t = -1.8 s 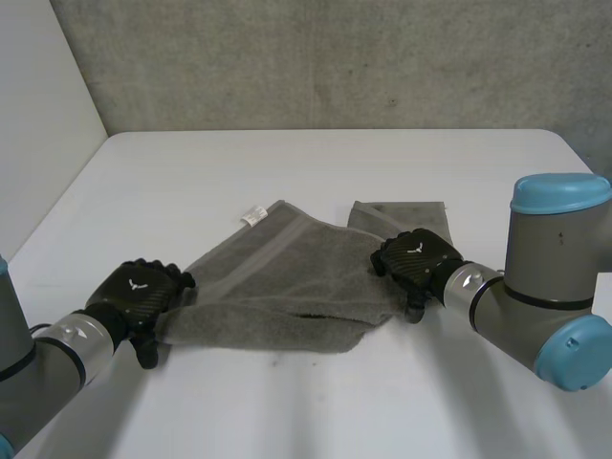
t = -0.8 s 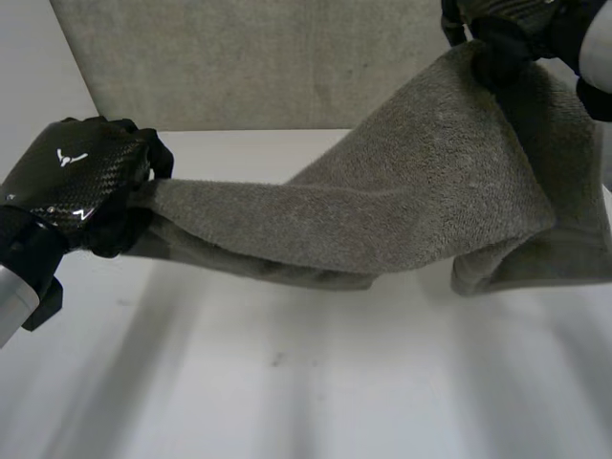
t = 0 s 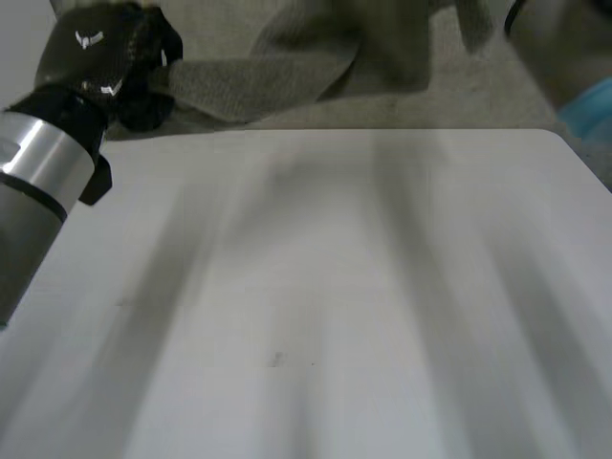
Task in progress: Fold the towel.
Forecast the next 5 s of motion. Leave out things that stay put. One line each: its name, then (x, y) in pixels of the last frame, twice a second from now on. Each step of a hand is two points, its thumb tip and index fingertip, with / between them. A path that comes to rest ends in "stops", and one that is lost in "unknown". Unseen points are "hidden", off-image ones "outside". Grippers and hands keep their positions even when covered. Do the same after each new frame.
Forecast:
grey towel: (316, 59) (320, 268) (301, 276) (330, 287) (314, 277) (308, 275) (306, 273) (302, 268) (318, 199) (318, 162) (297, 199)
left robot hand: (163, 107)/(174, 63) (166, 296)/(185, 266) (149, 268)/(166, 239) (169, 251)/(185, 222) (172, 247)/(185, 223) (172, 251)/(185, 226) (171, 251)/(183, 227) (170, 252)/(181, 229) (114, 145)/(126, 109) (106, 89)/(118, 51) (148, 139)/(158, 113)
right robot hand: outside (385, 324)/(339, 293) (422, 289)/(379, 251) (403, 196)/(370, 168) (391, 216)/(350, 160) (373, 323)/(329, 249) (348, 346)/(316, 269) (365, 304)/(342, 249) (444, 165)/(407, 111) (467, 80)/(425, 30) (418, 148)/(376, 112)

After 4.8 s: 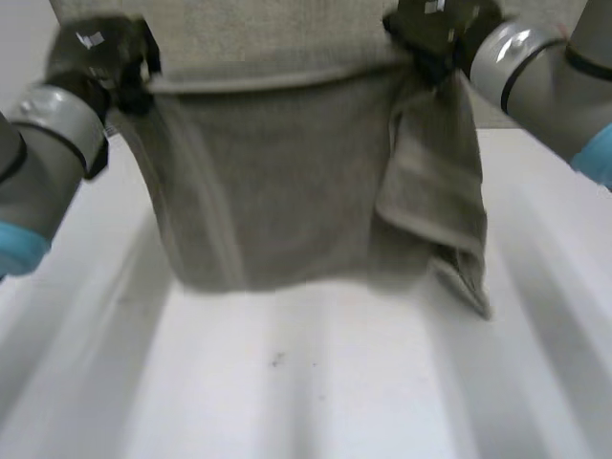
grey towel: (304, 169) (287, 244) (290, 255) (294, 260) (298, 265) (298, 265) (298, 264) (297, 255) (316, 241) (334, 197) (319, 166)
left robot hand: (145, 102)/(154, 73) (152, 194)/(164, 173) (155, 209)/(166, 187) (155, 216)/(165, 193) (151, 219)/(162, 196) (150, 223)/(161, 200) (152, 226)/(163, 204) (152, 221)/(162, 199) (138, 199)/(150, 175) (125, 129)/(137, 102) (140, 99)/(149, 72)
right robot hand: (431, 77)/(393, 32) (398, 254)/(350, 230) (388, 271)/(350, 225) (407, 318)/(377, 237) (431, 358)/(412, 281) (434, 353)/(415, 295) (425, 338)/(406, 298) (437, 291)/(417, 258) (498, 227)/(473, 197) (543, 125)/(516, 103) (496, 98)/(475, 73)

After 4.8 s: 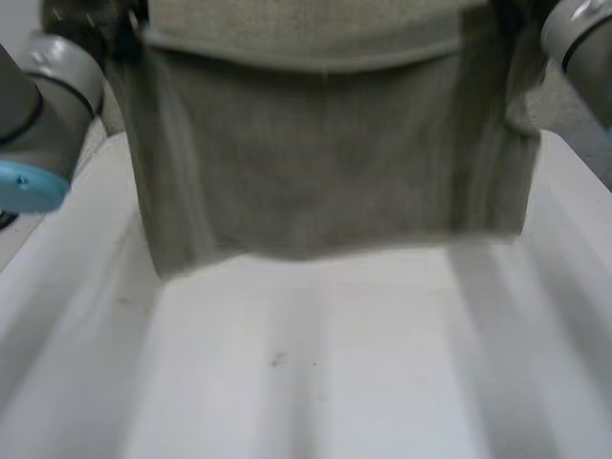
grey towel: (320, 143) (317, 200) (317, 235) (319, 234) (329, 227) (344, 232) (344, 255) (342, 270) (339, 272) (344, 272) (365, 275)
left robot hand: (134, 51)/(142, 22) (149, 171)/(159, 147) (157, 243)/(168, 222) (155, 242)/(166, 221) (145, 249)/(158, 225) (141, 253)/(156, 224) (170, 238)/(184, 211) (179, 233)/(194, 189) (169, 249)/(186, 175) (171, 272)/(190, 186) (170, 276)/(189, 190)
right robot hand: (514, 36)/(497, 11) (470, 191)/(440, 164) (460, 292)/(424, 246) (486, 294)/(460, 241) (523, 260)/(494, 228) (559, 236)/(511, 191) (521, 236)/(481, 200) (498, 223)/(462, 181) (507, 238)/(469, 173) (527, 296)/(485, 227) (529, 253)/(493, 197)

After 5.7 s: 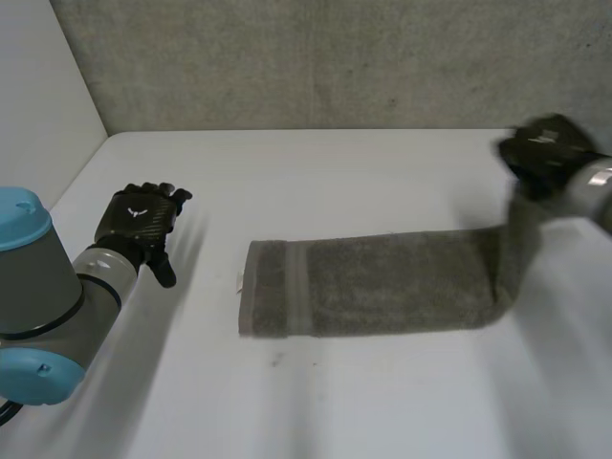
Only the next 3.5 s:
grey towel: (394, 279) (355, 282) (323, 285) (323, 285) (318, 280) (291, 284) (291, 291) (292, 296)
left robot hand: (168, 282)/(188, 196) (181, 278)/(203, 190) (208, 279)/(233, 190) (290, 302)/(325, 214) (240, 293)/(251, 215) (212, 294)/(226, 204) (244, 284)/(261, 193) (270, 276)/(290, 184)
right robot hand: (532, 194)/(504, 155) (433, 244)/(390, 194) (366, 292)/(312, 232) (421, 337)/(378, 264) (437, 317)/(402, 273) (290, 308)/(251, 271) (337, 291)/(306, 229) (375, 277)/(349, 195)

